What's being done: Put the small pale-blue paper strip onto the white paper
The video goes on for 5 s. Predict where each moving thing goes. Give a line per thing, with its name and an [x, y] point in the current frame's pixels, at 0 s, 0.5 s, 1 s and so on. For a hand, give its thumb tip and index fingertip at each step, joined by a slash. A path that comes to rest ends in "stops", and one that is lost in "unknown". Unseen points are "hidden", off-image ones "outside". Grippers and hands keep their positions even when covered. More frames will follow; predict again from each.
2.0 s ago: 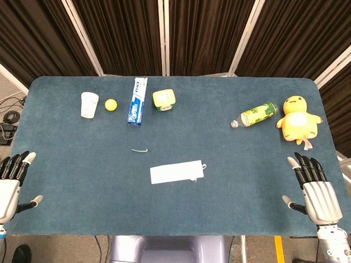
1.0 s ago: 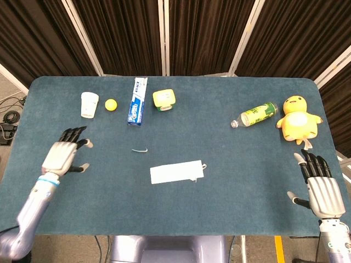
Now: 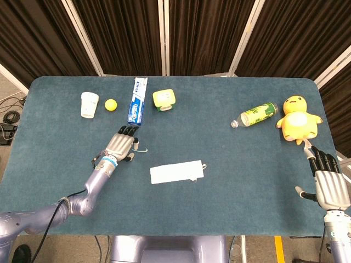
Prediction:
small pale-blue paper strip: [140, 151] [140, 155] [145, 156] [160, 163] [168, 166] stops
left robot hand: [133, 155]/[136, 148] [137, 153]/[138, 151] [141, 156]/[143, 153] [155, 164]/[159, 159] [162, 170]/[170, 157] [152, 165]/[166, 131] [103, 162]/[108, 123] [49, 179]/[42, 138] [46, 181]/[38, 139] stops
right robot hand: [296, 187]/[305, 149] [298, 187]/[307, 150] [297, 187]/[307, 149] [298, 187]/[308, 149] [301, 186]/[312, 149] [299, 187]/[309, 150] [294, 190]/[302, 151] [290, 191]/[296, 153] [250, 181]/[244, 154] [208, 172]/[196, 157] [188, 172]/[181, 163]

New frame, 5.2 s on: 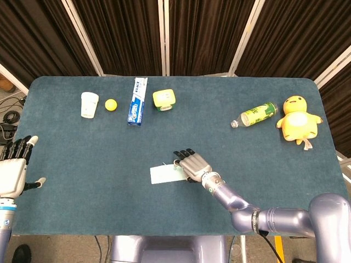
small pale-blue paper strip: [169, 167] [173, 170] [172, 171] [175, 170] [177, 168] [179, 170] stops
right robot hand: [180, 172]/[175, 165] [179, 174]/[173, 169] [178, 175]/[171, 170] [181, 175]/[175, 170] [183, 174]/[179, 170] [185, 175]/[182, 171] [187, 176]/[183, 172] [189, 176]/[184, 173] [191, 178]/[185, 173] [188, 176]/[183, 172] [187, 176]/[182, 172]

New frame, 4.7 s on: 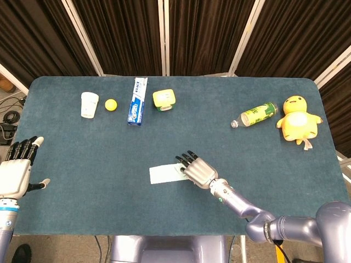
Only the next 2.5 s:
left robot hand: [49, 180]/[43, 138] [49, 180]/[43, 138] [49, 180]/[43, 138] [49, 180]/[43, 138] [48, 181]/[42, 139] [44, 187]/[37, 145]
right robot hand: [186, 175]/[182, 171] [187, 176]/[183, 173] [187, 176]/[183, 173] [188, 176]/[183, 172] [198, 171]/[189, 162] [237, 179]/[230, 152]

